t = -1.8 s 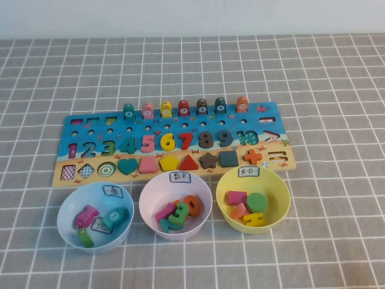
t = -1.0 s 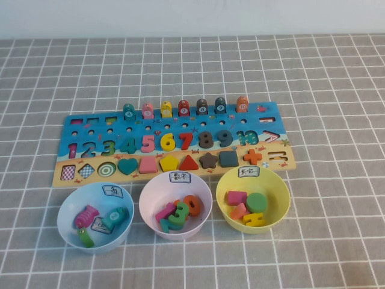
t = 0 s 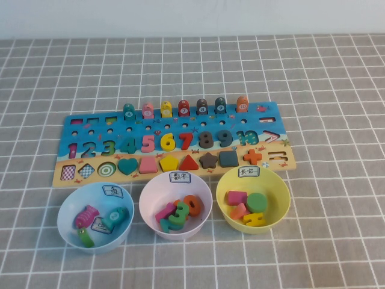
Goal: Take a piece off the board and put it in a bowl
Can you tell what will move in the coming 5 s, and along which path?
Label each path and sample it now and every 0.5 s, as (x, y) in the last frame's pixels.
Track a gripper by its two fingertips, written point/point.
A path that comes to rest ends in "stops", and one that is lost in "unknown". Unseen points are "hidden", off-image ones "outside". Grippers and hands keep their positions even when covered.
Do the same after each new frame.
black robot gripper: outside outside (308, 173)/(310, 163) (242, 132)/(250, 129) (232, 112)/(242, 109) (234, 105)/(246, 103) (234, 108)/(247, 107) (234, 105)/(246, 104) (234, 105)/(246, 103) (235, 108)/(247, 107) (235, 113)/(247, 111)

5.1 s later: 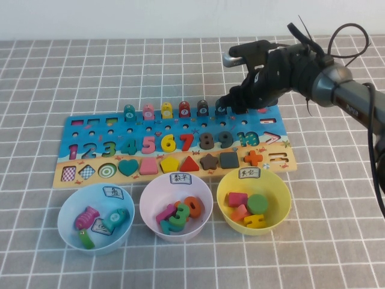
orange fish peg numbered 10: hidden hidden (242, 102) (253, 95) (242, 136) (184, 192) (129, 213) (110, 219) (111, 221) (109, 234) (109, 232)
black robot gripper: (235, 113)/(247, 112) (236, 113)/(247, 111) (237, 107)/(248, 106) (247, 99)/(259, 96) (235, 142)/(247, 137) (177, 197)/(190, 193) (122, 218)/(135, 212) (103, 225)/(116, 216) (103, 226)/(117, 218) (97, 229)/(125, 214) (142, 235)/(163, 223)

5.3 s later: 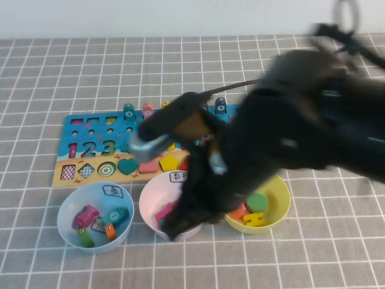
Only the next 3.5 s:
black robot gripper: (170, 238)/(186, 228) (263, 279)/(280, 267) outside outside outside outside outside outside

